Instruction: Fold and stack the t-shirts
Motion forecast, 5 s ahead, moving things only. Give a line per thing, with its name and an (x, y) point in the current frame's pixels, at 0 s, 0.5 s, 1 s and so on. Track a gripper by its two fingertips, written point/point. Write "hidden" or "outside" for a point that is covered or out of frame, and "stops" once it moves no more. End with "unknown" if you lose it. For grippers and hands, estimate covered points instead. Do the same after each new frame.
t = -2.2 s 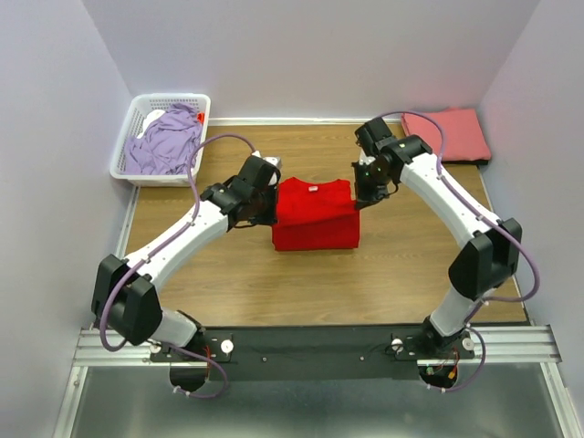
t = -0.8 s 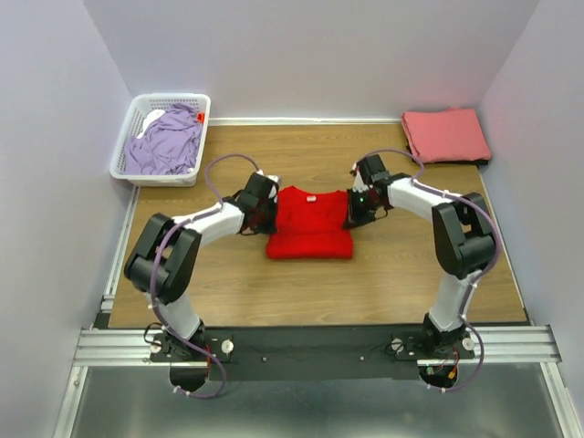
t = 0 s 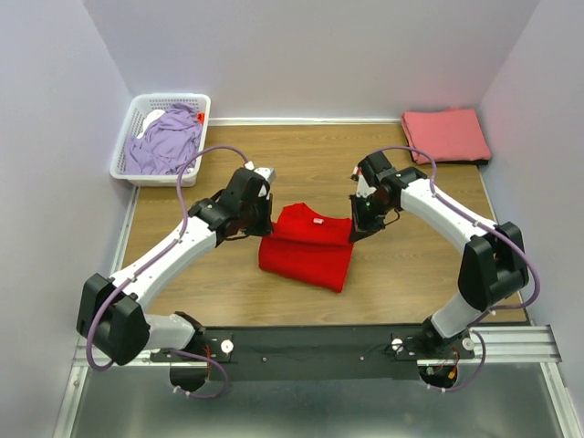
red t-shirt: (307, 247) (309, 241) (311, 236) (312, 230) (311, 227) (310, 226) (310, 219) (310, 212) stops
robot's left gripper: (272, 228)/(272, 228) (281, 214)/(281, 214) (285, 210)/(285, 210) (281, 214)/(281, 214) (270, 205)/(286, 206) (287, 208)/(292, 209) (291, 193)/(293, 193) (287, 191)/(290, 191) (285, 190)/(287, 190) (274, 190)/(282, 189) (284, 227)/(286, 227)
robot's right gripper: (352, 240)/(352, 240) (355, 242)/(355, 242) (357, 240)/(357, 240) (355, 218)/(355, 218) (356, 211)/(367, 212) (336, 223)/(341, 224) (334, 202)/(337, 205) (333, 191)/(336, 194) (332, 191)/(334, 194) (335, 180)/(337, 185) (319, 232)/(322, 236)

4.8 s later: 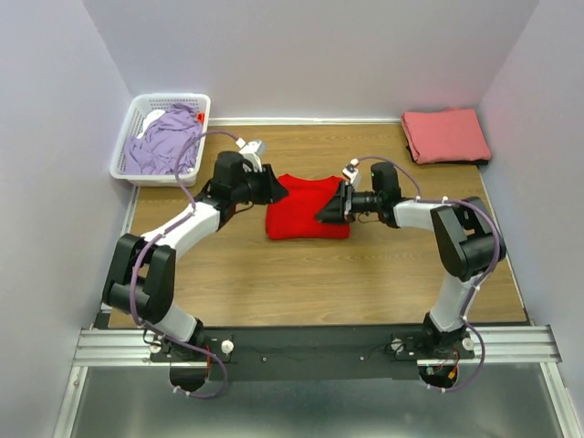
robot's left gripper: (282, 193)/(288, 193) (279, 233)/(282, 232) (254, 207)/(265, 207) (238, 211)/(250, 211) (231, 212)/(244, 212) (241, 211)/(254, 212) (324, 208)/(341, 218) (337, 226)/(352, 239) (340, 231)/(351, 242) (340, 236)/(340, 236) (345, 233)/(345, 233)
robot's right gripper: (315, 217)/(318, 220) (325, 231)/(328, 235) (293, 218)/(297, 222) (288, 227)/(294, 232) (288, 198)/(293, 204) (318, 180)/(328, 184) (369, 217)/(392, 224) (386, 230)/(413, 240) (385, 234)/(412, 245) (372, 230)/(395, 243) (354, 210)/(366, 228)

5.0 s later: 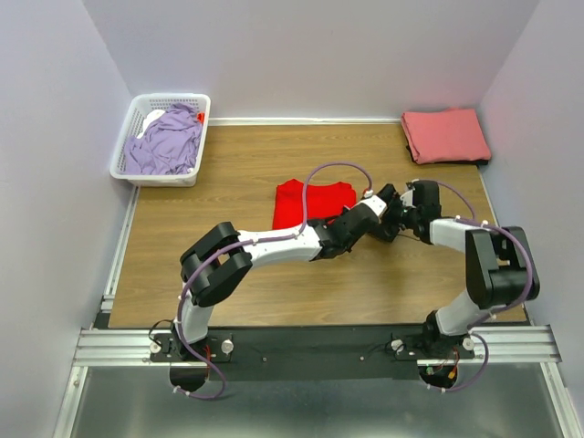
red t-shirt: (314, 214) (325, 207) (336, 199) (355, 181) (381, 151) (411, 122) (432, 124) (437, 128) (440, 128) stops
robot's left gripper: (345, 233)/(345, 233) (346, 235)/(346, 235) (334, 217)/(351, 229) (261, 206)/(285, 211) (230, 222)/(258, 222) (233, 224)/(261, 224) (235, 229)/(262, 228) (237, 234)/(264, 233) (238, 235)/(264, 233) (236, 228)/(263, 225) (214, 213)/(243, 207)
robot's right gripper: (354, 210)/(366, 228) (338, 221)/(345, 232) (350, 209)/(350, 209) (389, 169)/(389, 169) (406, 136)/(406, 136) (432, 109)/(432, 109) (464, 118)/(464, 118) (466, 130)/(466, 130) (470, 129)/(471, 129) (464, 133)/(487, 137) (485, 104)/(517, 117)

